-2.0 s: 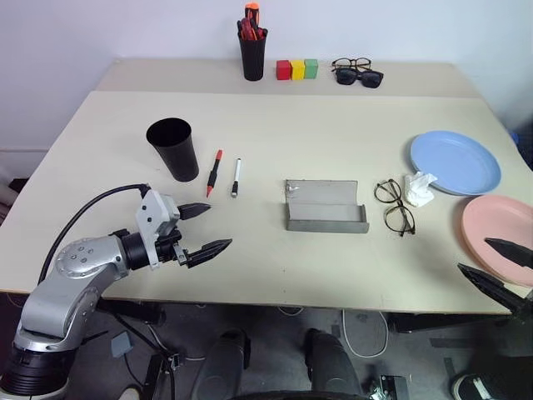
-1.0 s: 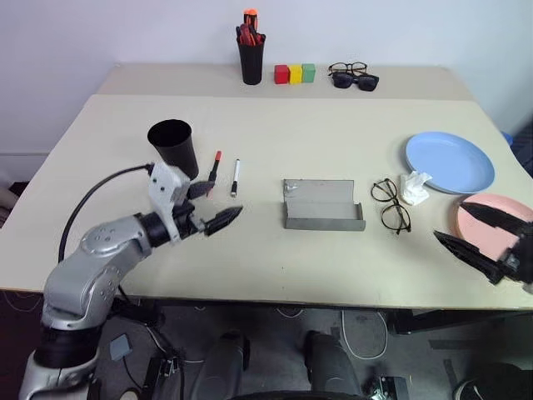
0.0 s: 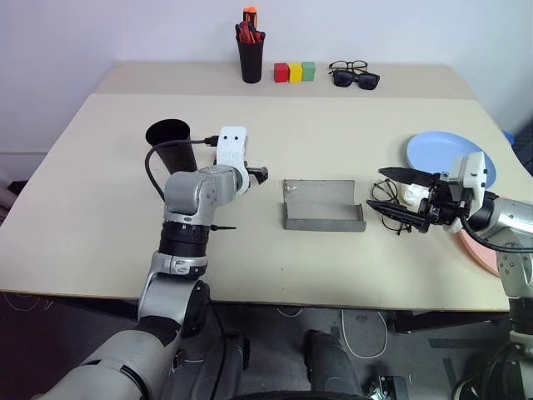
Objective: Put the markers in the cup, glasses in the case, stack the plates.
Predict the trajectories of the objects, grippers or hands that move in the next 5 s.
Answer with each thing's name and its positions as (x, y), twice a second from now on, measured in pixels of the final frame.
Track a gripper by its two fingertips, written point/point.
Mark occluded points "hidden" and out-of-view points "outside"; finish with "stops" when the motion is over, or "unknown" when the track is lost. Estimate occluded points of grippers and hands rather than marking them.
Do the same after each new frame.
white marker with black cap: hidden (236, 177) hidden (171, 53) (157, 88) hidden hidden hidden hidden hidden hidden
red and black marker: hidden hidden (213, 173) (213, 173) (213, 173) hidden hidden (213, 174) (214, 174) (215, 175) (258, 110)
pink plate: (511, 238) (511, 238) (511, 238) (511, 238) (511, 238) (509, 237) (504, 234) stops
left gripper: (227, 169)/(265, 171) (221, 173)/(250, 175) (233, 173)/(243, 174) (181, 90)/(188, 90) (155, 99)/(161, 99) (167, 131)/(184, 131) (185, 167)/(216, 168) (194, 181)/(226, 183) (202, 179)/(221, 180) (210, 177)/(217, 177) (256, 107)/(261, 109)
right gripper: (377, 171)/(366, 202) (378, 172)/(365, 201) (379, 173)/(365, 203) (368, 165)/(354, 193) (363, 163)/(349, 190) (365, 165)/(350, 192) (369, 167)/(353, 194) (374, 170)/(357, 196) (380, 173)/(362, 198) (386, 176)/(367, 200) (385, 168)/(365, 191)

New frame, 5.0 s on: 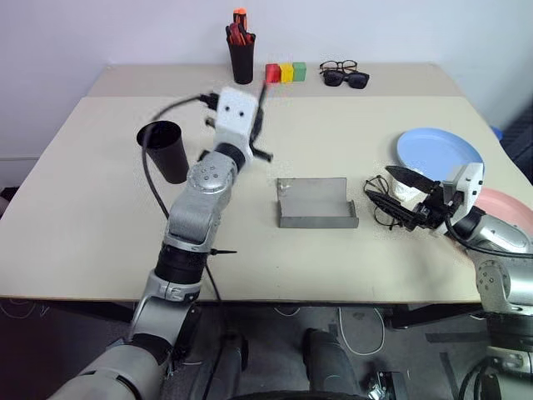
red and black marker: (258, 110) (160, 58) (156, 74) (161, 104) (177, 145) (167, 143) stops
gray glasses case: (323, 206) (323, 206) (323, 206) (323, 206) (323, 206) (323, 206) (322, 204) (319, 212) (312, 223) (309, 228) (305, 227)
left gripper: (256, 107)/(261, 109) (155, 73)/(165, 74) (151, 88)/(161, 88) (167, 101)/(184, 105) (208, 104)/(247, 118) (295, 197)/(300, 227) (305, 215)/(307, 230) (301, 229)/(302, 235) (298, 245)/(299, 249) (295, 237)/(300, 266) (297, 214)/(296, 251)
right gripper: (385, 168)/(365, 191) (361, 163)/(346, 193) (359, 164)/(345, 194) (367, 168)/(352, 197) (386, 174)/(368, 201) (442, 232)/(417, 255) (457, 238)/(426, 260) (461, 238)/(429, 259) (457, 234)/(426, 255) (456, 237)/(426, 256) (444, 215)/(420, 232)

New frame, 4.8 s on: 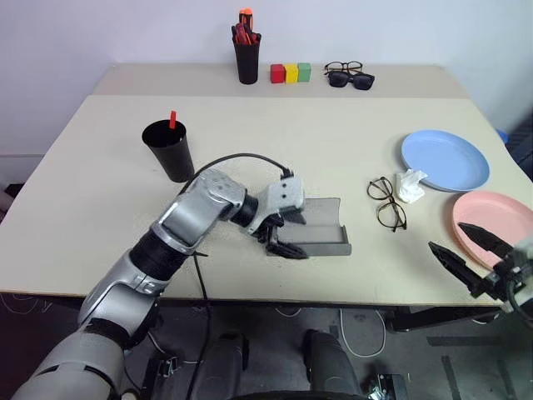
round dark-framed eyeglasses: (386, 203) (386, 203) (386, 203) (382, 202) (372, 196) (336, 189) (309, 208) (305, 226) (304, 232) (304, 238) (306, 242)
left gripper: (306, 223)/(309, 257) (283, 200)/(277, 242) (283, 217)/(277, 263) (282, 216)/(278, 262) (281, 213)/(280, 259) (259, 216)/(262, 258) (238, 222)/(241, 263) (247, 213)/(249, 246) (272, 192)/(274, 210) (297, 172)/(298, 175) (291, 203)/(290, 207)
right gripper: (457, 223)/(428, 242) (425, 202)/(407, 216) (392, 194)/(380, 208) (387, 198)/(376, 208) (376, 192)/(371, 198) (339, 188)/(338, 191) (310, 207)/(311, 212) (329, 233)/(325, 244) (368, 253)/(356, 274) (407, 273)/(386, 303) (417, 268)/(393, 294)

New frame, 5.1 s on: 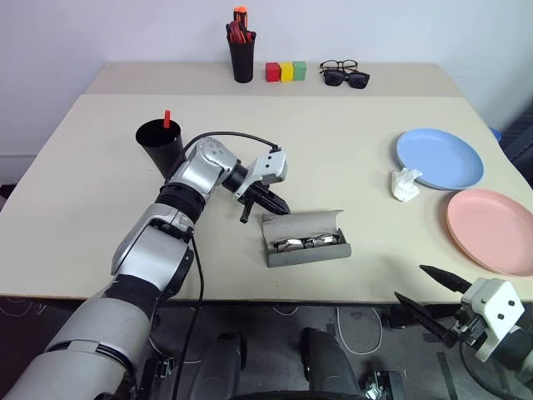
gray glasses case: (305, 239) (309, 252) (309, 252) (306, 252) stops
pink plate: (502, 233) (502, 233) (502, 233) (509, 228) (528, 191) (497, 107) (438, 151) stops
crumpled white tissue: (407, 185) (407, 185) (407, 185) (404, 184) (401, 182) (401, 182) (401, 182) (401, 182) (401, 182) (413, 167) (457, 116)
left gripper: (290, 210)/(288, 214) (286, 253)/(284, 258) (313, 220)/(309, 243) (321, 209)/(319, 243) (328, 197)/(329, 239) (318, 182)/(329, 222) (305, 180)/(318, 218) (305, 180)/(318, 217) (300, 180)/(313, 217) (297, 181)/(311, 217) (293, 180)/(308, 216)
right gripper: (419, 266)/(394, 292) (429, 259)/(401, 280) (476, 242)/(444, 255) (479, 232)/(458, 239) (491, 200)/(481, 202) (461, 123)/(451, 128) (425, 136)/(404, 154) (414, 175)/(391, 193) (402, 182)/(378, 193) (413, 165)/(398, 168) (459, 123)/(443, 126)

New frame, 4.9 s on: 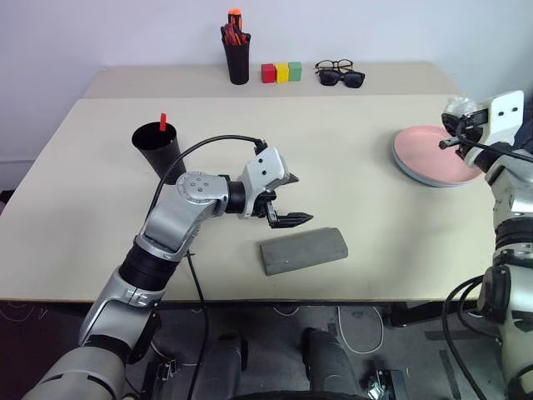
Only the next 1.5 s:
crumpled white tissue: (461, 112) (443, 133) (424, 153) (417, 162)
left gripper: (300, 180)/(314, 217) (265, 182)/(284, 214) (230, 183)/(254, 212) (207, 188)/(233, 214)
right gripper: (457, 114)/(442, 115) (468, 157)/(444, 168) (479, 199)/(445, 221) (491, 223)/(452, 248)

